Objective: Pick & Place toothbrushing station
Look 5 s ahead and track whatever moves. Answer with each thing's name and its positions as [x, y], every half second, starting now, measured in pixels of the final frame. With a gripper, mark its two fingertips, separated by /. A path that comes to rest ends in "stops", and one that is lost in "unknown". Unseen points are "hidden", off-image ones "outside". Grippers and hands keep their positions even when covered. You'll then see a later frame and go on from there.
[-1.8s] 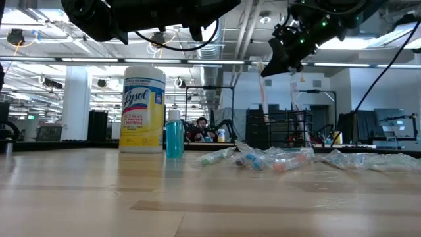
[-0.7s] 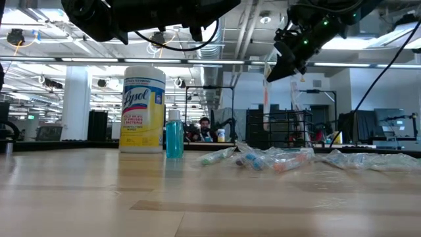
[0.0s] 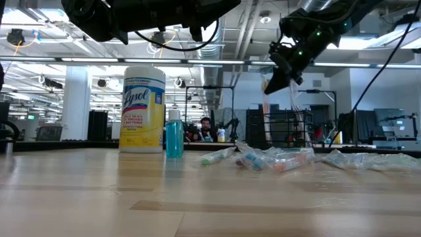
robot's right gripper: [265, 94]/[265, 94] [265, 90]/[265, 90] [265, 87]/[267, 89] [272, 73]/[274, 75] [301, 75]/[301, 79] [334, 83]/[333, 86] [368, 104]/[367, 107] [395, 123]/[394, 127] [420, 143]/[420, 147] outside outside

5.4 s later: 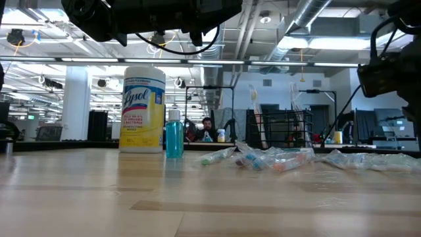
wrapped green toothbrush: [370, 161] [370, 161] [370, 161] [370, 161] [373, 160] [371, 144] [353, 107] [317, 76] [293, 67] [271, 56] [257, 48]
robot's left gripper: [241, 7]/[242, 1] [241, 7]/[242, 1] [241, 8]/[242, 2] [241, 14]/[242, 8] [241, 16]/[242, 10] [241, 16]/[242, 10] [241, 23]/[242, 17] [241, 26]/[241, 21] [240, 36]/[240, 31] [239, 39]/[238, 32] [234, 47]/[233, 39]
robot's right gripper: outside [407, 155]/[412, 159] [413, 161]/outside [404, 175]/outside [419, 180]/outside [408, 162]/[408, 162] [366, 102]/[366, 102] [329, 85]/[329, 85] [305, 71]/[305, 71] [291, 65]/[291, 65] [276, 52]/[276, 52]

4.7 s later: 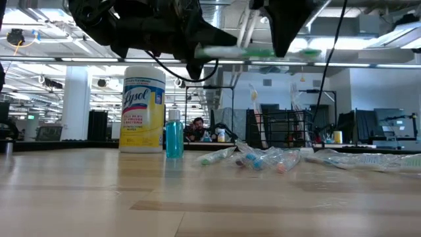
wrapped green toothbrush: [261, 53] [255, 45] [253, 44] [248, 44] [242, 43] [237, 42] [235, 41] [235, 41] [240, 40] [240, 38] hidden
robot's left gripper: [237, 48]/[236, 42] [232, 54]/[231, 45] [220, 48]/[218, 37] [216, 50]/[214, 26] [214, 48]/[211, 18] [211, 44]/[209, 21] [208, 44]/[208, 31] [209, 46]/[209, 41] [213, 49]/[213, 48] [220, 42]/[220, 41] [217, 5]/[217, 4]
robot's right gripper: [279, 56]/[279, 56] [276, 52]/[276, 52] [272, 51]/[272, 51] [271, 46]/[271, 46] [266, 45]/[266, 45] [257, 48]/[257, 48] [255, 45]/[255, 45] [256, 45]/[253, 43] [257, 39]/[254, 37] [250, 7]/[247, 7] outside

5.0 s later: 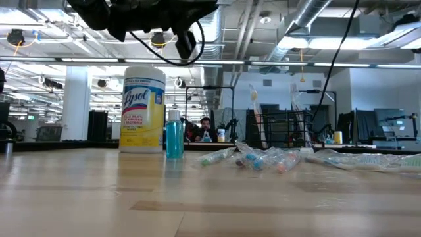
robot's left gripper: [217, 5]/[217, 4] [219, 5]/[219, 4] outside outside outside outside outside outside outside outside outside

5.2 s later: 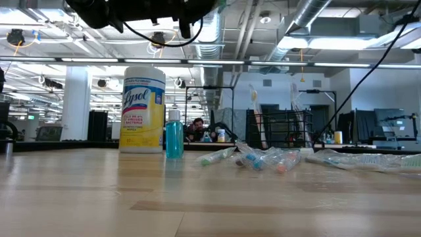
wrapped green toothbrush: [224, 1] [240, 7] [252, 20] [257, 46] [263, 69] [265, 79] [266, 82] [266, 87] [266, 93] stops
robot's left gripper: outside [218, 13]/[219, 5] [219, 5]/outside outside stops
robot's right gripper: outside outside outside [253, 30]/[253, 31] [260, 50]/[260, 50] [263, 56]/[263, 57] [264, 60]/[264, 60] [260, 68]/[260, 69] [261, 74]/[261, 74] stops

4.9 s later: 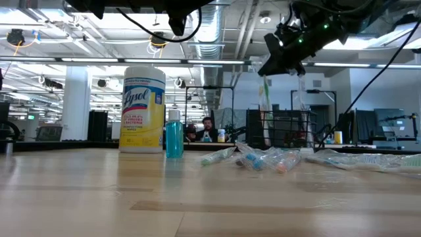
wrapped green toothbrush: [265, 95] [264, 102] [264, 106] [264, 111] [264, 114] stops
robot's right gripper: [259, 74]/[259, 74] [256, 81]/[256, 81] [252, 92]/[252, 92] [251, 92]/[253, 92] [253, 90]/[255, 91] [260, 86]/[262, 88] [265, 86]/[270, 88] [275, 79]/[278, 81] [305, 76]/[308, 79] [343, 70]/[346, 76] [383, 102]/[390, 110]

